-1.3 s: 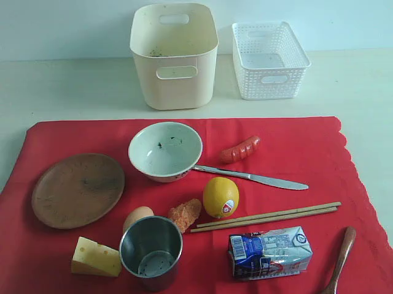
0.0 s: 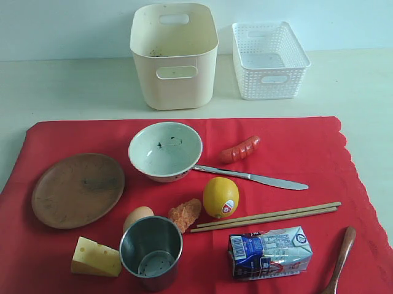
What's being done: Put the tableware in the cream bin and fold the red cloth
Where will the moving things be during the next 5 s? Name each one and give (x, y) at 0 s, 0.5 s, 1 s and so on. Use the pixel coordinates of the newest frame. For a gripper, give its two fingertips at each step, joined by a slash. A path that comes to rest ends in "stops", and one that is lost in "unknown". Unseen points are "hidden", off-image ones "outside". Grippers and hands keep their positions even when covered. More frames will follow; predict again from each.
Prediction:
red sausage: (240, 151) (240, 151) (240, 151) (240, 151) (240, 151) (237, 150) (233, 149) (233, 145) (232, 110) (250, 41) (263, 19)
robot's right gripper: outside outside outside outside (281, 124)/(290, 121) (236, 145)/(258, 123) (238, 166)/(251, 140) (242, 159)/(247, 147) (240, 139)/(247, 127) (238, 54)/(253, 44) (261, 36)/(277, 31)

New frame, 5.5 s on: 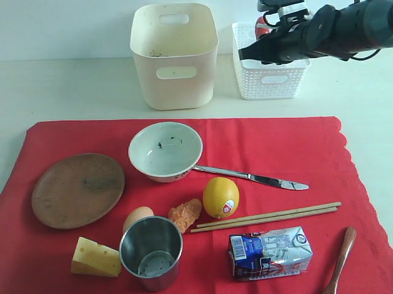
red sausage: (263, 32) (260, 59) (259, 69) (259, 69) (260, 69) (262, 68) (263, 67) (263, 67) hidden hidden (263, 68)
yellow lemon with sticker: (221, 197) (221, 197) (221, 197) (221, 197) (221, 197) (221, 197) (221, 197) (221, 196) (238, 157) (268, 85) (273, 54)
robot's right gripper: (256, 53)/(272, 49) (250, 53)/(279, 49) (248, 44)/(277, 42) (264, 70)/(269, 69) (206, 169)/(230, 158) (198, 202)/(235, 183) (201, 207)/(233, 191) (201, 207)/(233, 191) (207, 171)/(239, 154) (246, 86)/(281, 78) (257, 50)/(289, 46)

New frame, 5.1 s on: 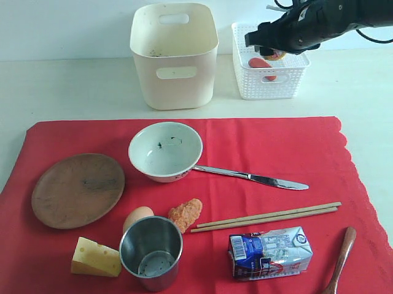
yellow lemon with sticker: (274, 48) (260, 56) (259, 55) (252, 57) stops
blue and white milk carton: (270, 254) (270, 254) (270, 254) (270, 254) (270, 254) (270, 254) (270, 254) (270, 254) (271, 257) (272, 259) (273, 198)
robot's right gripper: (255, 47)/(286, 43) (244, 55)/(272, 51) (243, 52)/(272, 48) (256, 27)/(291, 22) (299, 30)/(302, 30) (296, 95)/(296, 95) (253, 189)/(259, 183) (253, 268)/(268, 213) (263, 284)/(271, 231) (267, 281)/(273, 242) (257, 239)/(267, 202)

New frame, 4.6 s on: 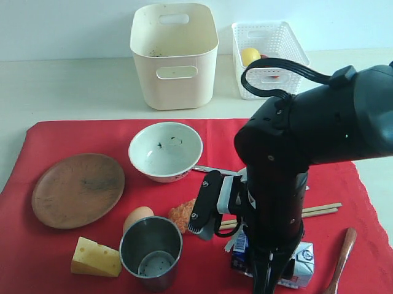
blue and white milk carton: (273, 259) (273, 183) (274, 107) (275, 31) (266, 31) (266, 42) (259, 60) (255, 69) stops
robot's right gripper: (269, 280)/(275, 242) (251, 217)/(261, 181) (251, 100)/(271, 70) (262, 39)/(291, 22) (257, 35)/(282, 29) (254, 45)/(278, 39) (252, 44)/(279, 37) (255, 28)/(284, 21) (295, 4)/outside (253, 18)/(289, 8) (162, 64)/(196, 43)

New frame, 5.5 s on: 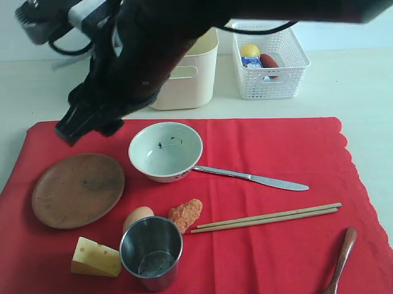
yellow cheese wedge: (95, 258) (95, 258) (95, 258) (96, 263) (87, 254) (65, 207) (100, 145) (154, 94) (212, 55) (258, 31) (266, 42)
robot's right gripper: (91, 126)/(125, 95) (45, 238)/(76, 192) (68, 282)/(92, 237) (82, 279)/(96, 250) (71, 269)/(86, 240) (32, 221)/(51, 189) (73, 146)/(93, 122) (135, 92)/(154, 76) (199, 49)/(218, 38) (247, 23)/(266, 15) (262, 36)/(280, 32)

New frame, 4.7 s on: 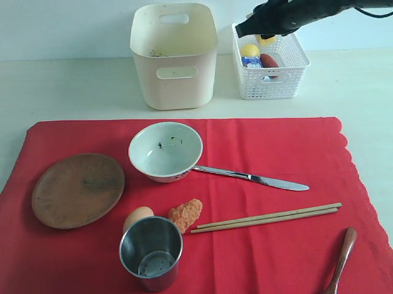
yellow cheese wedge: (265, 35) (267, 46) (269, 57) (278, 73) (278, 73) (278, 73) (278, 73) hidden hidden hidden hidden
robot's right gripper: (253, 28)/(272, 21) (263, 40)/(282, 37) (261, 44)/(283, 40) (258, 41)/(293, 35) (268, 20)/(310, 12) (186, 74)/(227, 57) (161, 121)/(201, 95) (207, 199)/(217, 154) (197, 230)/(187, 182) (186, 242)/(178, 197) (184, 235)/(179, 206)

